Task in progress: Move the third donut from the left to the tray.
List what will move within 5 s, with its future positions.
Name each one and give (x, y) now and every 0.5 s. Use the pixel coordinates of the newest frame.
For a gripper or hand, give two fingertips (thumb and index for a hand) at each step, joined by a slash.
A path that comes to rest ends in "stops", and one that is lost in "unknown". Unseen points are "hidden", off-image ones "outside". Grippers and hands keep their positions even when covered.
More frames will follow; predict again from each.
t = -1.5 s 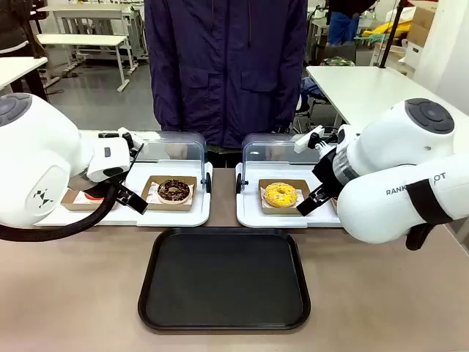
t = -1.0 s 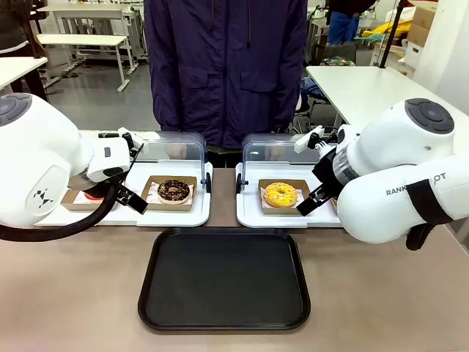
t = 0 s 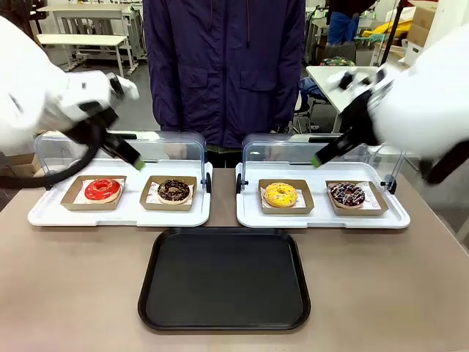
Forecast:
robot's left gripper: (140, 169)/(117, 156) (64, 138)/(63, 129) outside/(6, 141) outside/(1, 147) stops
robot's right gripper: (337, 153)/(312, 165) (416, 118)/(403, 128) (464, 129)/(466, 143) outside outside stops

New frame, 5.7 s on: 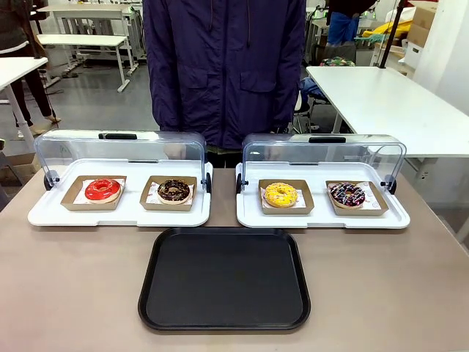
hand on the left: (182, 155)/(177, 162) (182, 155)/(177, 162) (181, 155)/(176, 162) (180, 155)/(175, 162) (179, 155)/(174, 162) (177, 155)/(172, 162) (163, 155)/(158, 162) (152, 156)/(148, 163) (161, 156)/(157, 162) (169, 155)/(164, 162) (174, 155)/(170, 162)
hand on the right: (267, 156)/(272, 163) (267, 156)/(272, 163) (269, 153)/(274, 162) (271, 146)/(276, 157) (273, 137)/(278, 150) (276, 127)/(280, 142) stops
robot's right gripper: outside outside outside outside outside outside outside outside outside (428, 124)/(434, 140) (378, 147)/(385, 169)

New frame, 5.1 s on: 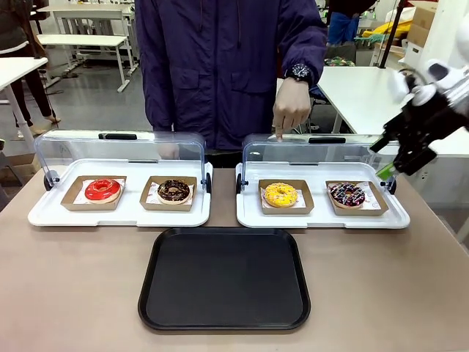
robot's right gripper: (370, 152)/(377, 176) (346, 167)/(350, 192) (348, 165)/(352, 191) (324, 182)/(327, 209) (310, 192)/(313, 219) (303, 188)/(305, 214) (305, 188)/(307, 213) (303, 189)/(305, 214) (303, 195)/(306, 219) (300, 200)/(302, 218) (301, 208)/(301, 214)

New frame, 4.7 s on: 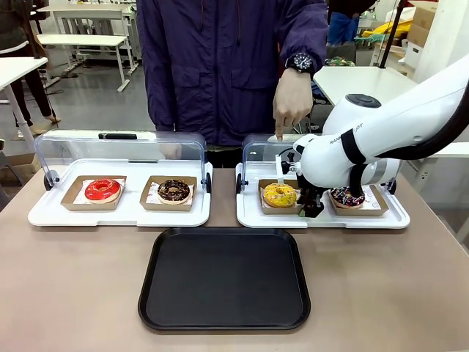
yellow donut in cardboard box: (284, 197) (284, 193) (284, 192) (284, 185) (287, 178) (283, 182) (268, 189) (257, 195) (248, 206) (232, 230) (232, 248)
hand on the right: (276, 123)/(280, 140) (276, 123)/(280, 140) (262, 104)/(262, 120) (266, 149)/(270, 159) (265, 155)/(269, 162) (266, 155)/(270, 162) (264, 155)/(269, 162) (264, 155)/(268, 162) (264, 155)/(268, 162) outside (265, 155)/(270, 162)
robot's right gripper: (300, 209)/(301, 212) (301, 210)/(301, 211) (302, 210)/(302, 211) (302, 200)/(302, 201) (309, 196)/(309, 196) (309, 204)/(309, 205) (291, 213)/(291, 213) (283, 219)/(283, 219) (268, 227)/(268, 227) (257, 255)/(257, 255) (256, 273)/(256, 274)

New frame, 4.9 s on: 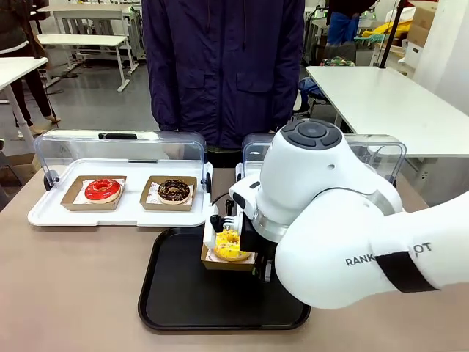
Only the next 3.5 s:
yellow donut in cardboard box: (232, 246) (229, 254) (231, 262) stops
robot's right gripper: (257, 271)/(257, 272) (253, 280)/(253, 281) (254, 289)/(254, 289) (254, 279)/(255, 303) (252, 271)/(254, 305) (258, 252)/(260, 290) (278, 237)/(283, 277) (278, 238)/(284, 278)

